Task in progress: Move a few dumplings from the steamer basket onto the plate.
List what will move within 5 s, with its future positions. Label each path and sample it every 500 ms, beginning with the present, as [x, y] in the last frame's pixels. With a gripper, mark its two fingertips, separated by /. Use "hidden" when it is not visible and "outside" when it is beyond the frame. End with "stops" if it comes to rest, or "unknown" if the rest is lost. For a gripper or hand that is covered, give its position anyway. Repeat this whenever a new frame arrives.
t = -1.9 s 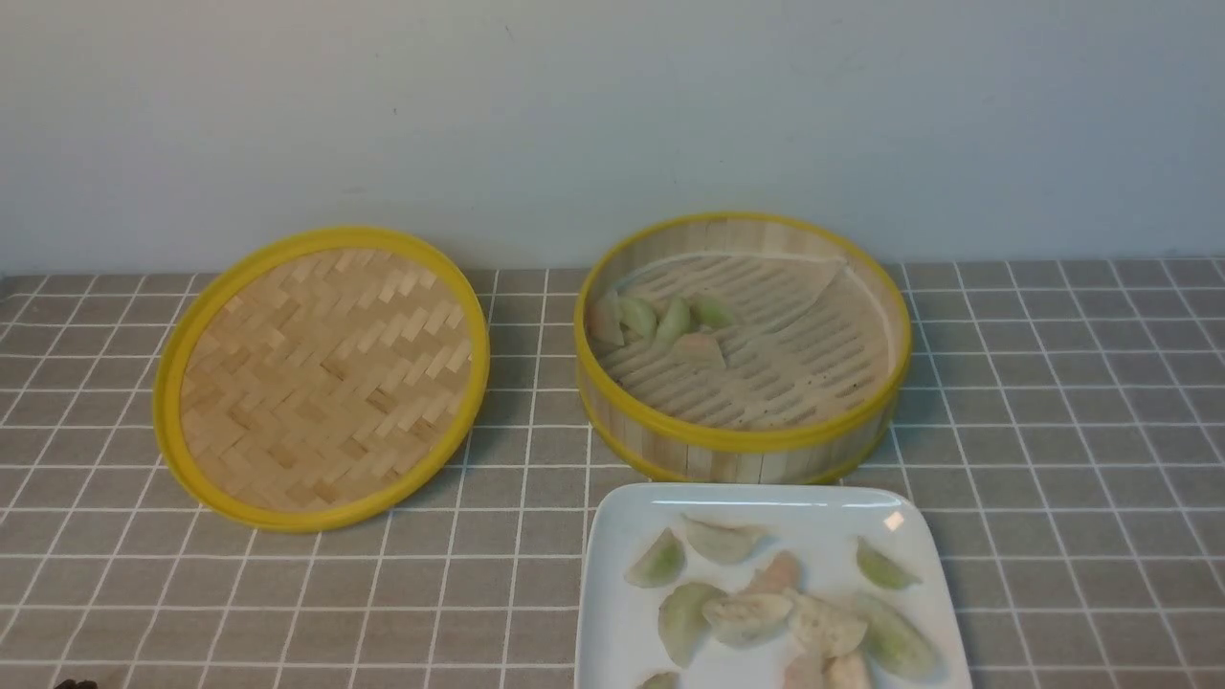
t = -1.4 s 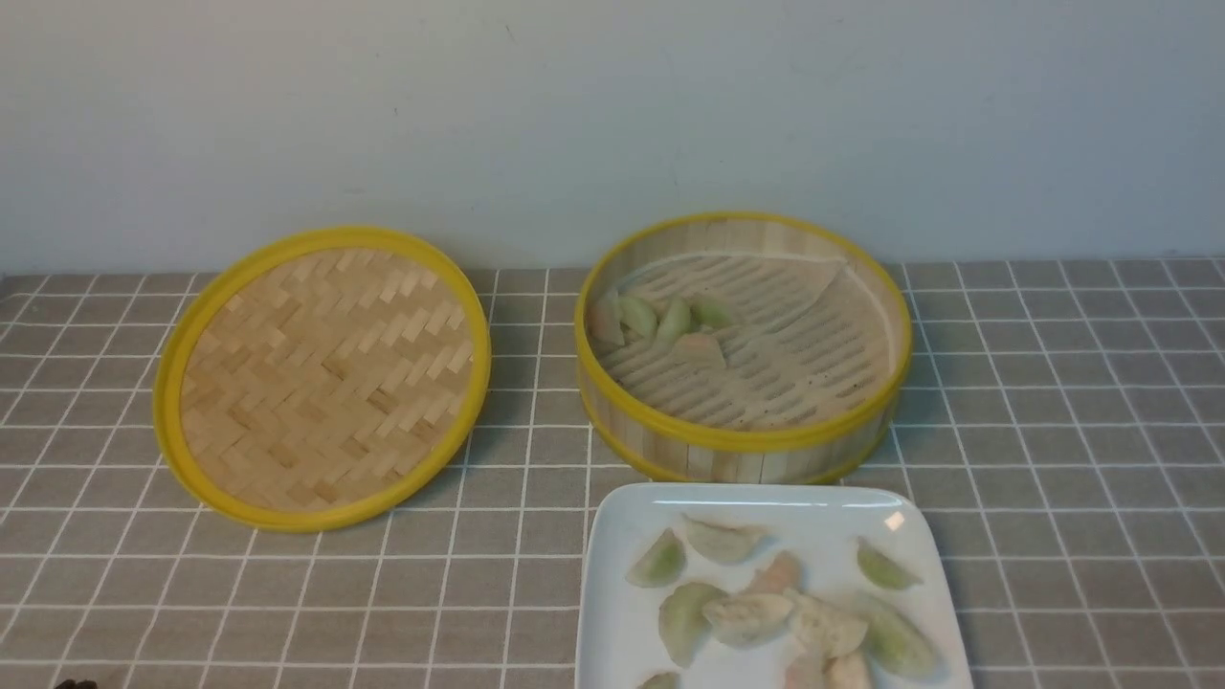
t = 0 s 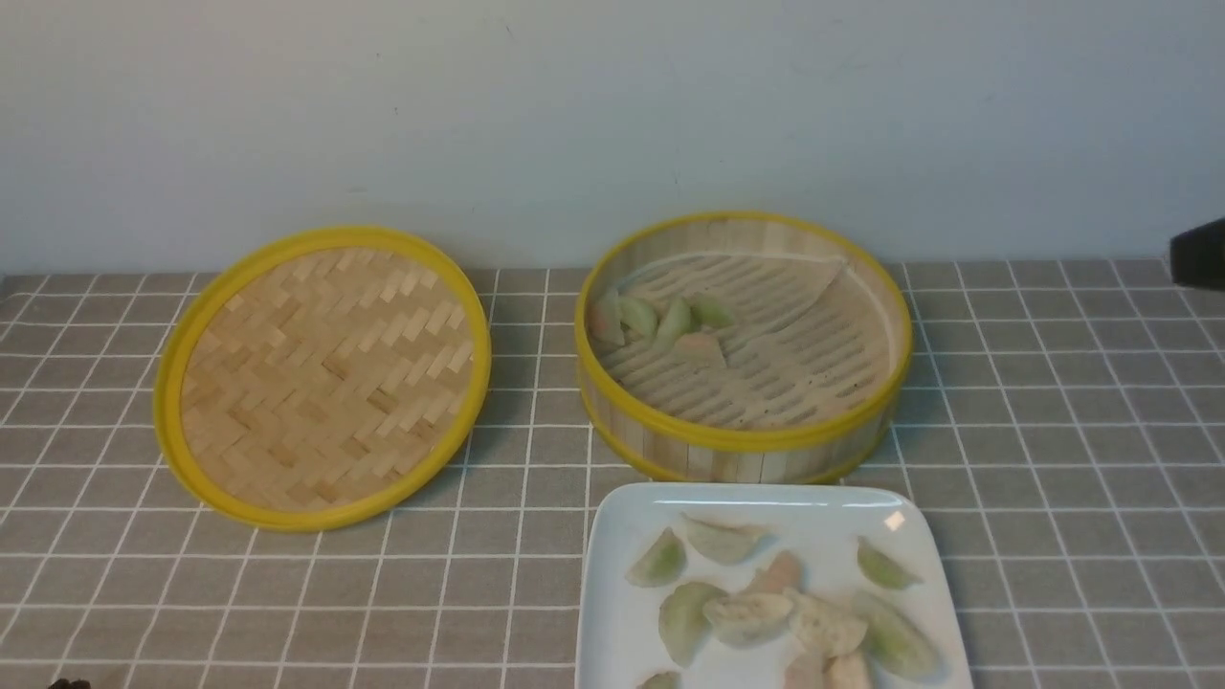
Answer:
pale green dumpling: [672, 323] [672, 323] [672, 323] [672, 323] [672, 323] hidden hidden [678, 329] [709, 328] [714, 300] [722, 391]
pink dumpling: [699, 350] [699, 350] [699, 350] [699, 350] [699, 350] [699, 350] [700, 350] [714, 359] [743, 386] [755, 396] hidden
green dumpling: [710, 310] [710, 310] [710, 310] [710, 310] [710, 310] hidden hidden hidden [729, 331] stops
bamboo steamer basket: [743, 348] [743, 348] [743, 348] [743, 348] [743, 348] [743, 348] [743, 348] [747, 353] [759, 366] stops
robot's left gripper: outside [75, 651]/[75, 651] outside [440, 267]/[440, 267] [616, 251]/[616, 251] [639, 274]/[680, 298] [660, 293]/[696, 317] [657, 304]/[691, 320] [709, 346]/[728, 358] [748, 211]/[770, 222] [683, 536]/[708, 549]
robot's right gripper: [1185, 262]/[1185, 262] [1198, 242]/[1198, 241] outside [1218, 246]/[1218, 246] [1213, 263]/[1214, 263] [1214, 264]/[1215, 264] [1217, 256]/[1218, 256] [1214, 266]/[1215, 266] stops

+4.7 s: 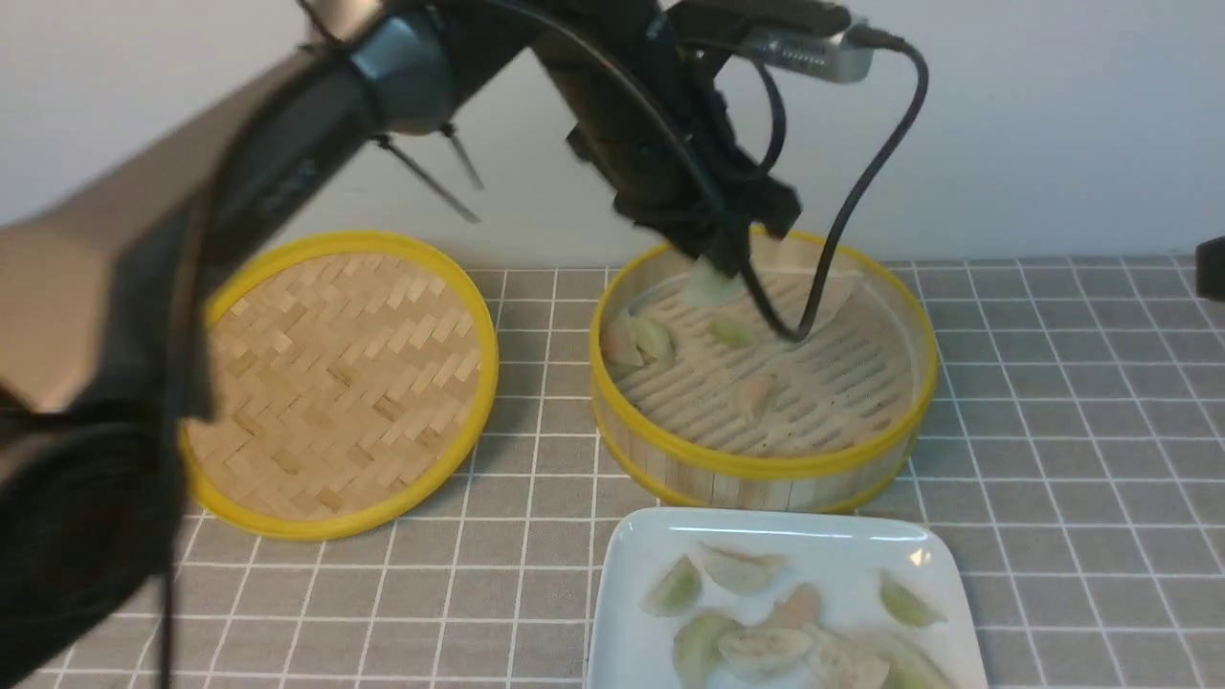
pale green dumpling: [708, 281] [731, 464] [754, 647] [764, 655] stops
pink dumpling: [756, 396] hidden hidden [756, 396] [758, 392] [786, 338] [814, 284] hidden [769, 681] stops
robot's left gripper: [711, 252]/[736, 263] [697, 621]/[721, 639] [710, 593]/[775, 634] [444, 390]/[444, 390] [394, 406]/[394, 406] [395, 402]/[395, 402] [397, 398]/[397, 398] [401, 387]/[401, 387] [402, 387]/[402, 387] [395, 411]/[395, 411] [392, 418]/[392, 418]
robot's right gripper: [1211, 274]/[1212, 274] [1211, 274]/[1212, 274] [1188, 264]/[1189, 264] [902, 283]/[908, 283] [752, 359]/[812, 347] [741, 395]/[780, 386] [778, 300]/[800, 295] [836, 625]/[860, 613] [772, 625]/[845, 591] [749, 281]/[808, 256] [709, 347]/[752, 325]

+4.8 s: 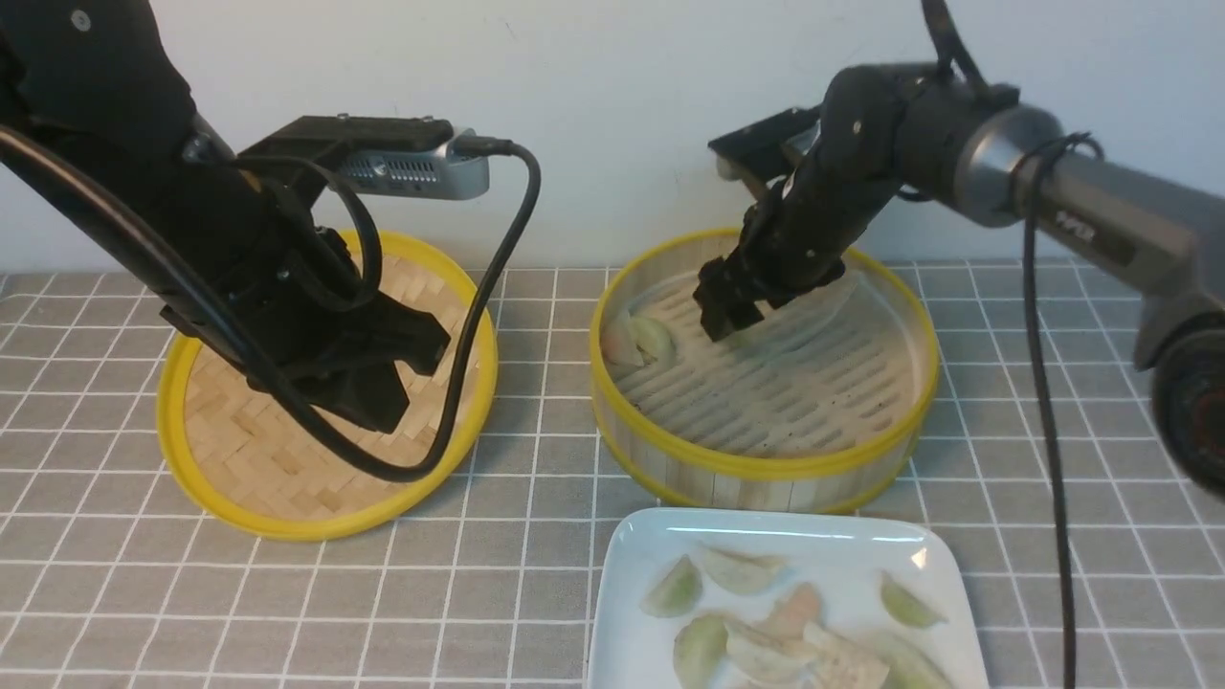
robot's left gripper: [392, 418]/[392, 418] [392, 418]/[392, 418] [395, 416]/[395, 416] [433, 408]/[433, 408] [410, 379]/[410, 379] [213, 383]/[213, 383] [142, 562]/[142, 562] [129, 563]/[129, 563] [22, 599]/[22, 599] outside outside
robot's right gripper: [714, 325]/[766, 300] [736, 327]/[750, 321] [845, 358]/[865, 352] outside [865, 612]/[908, 594] outside outside stops

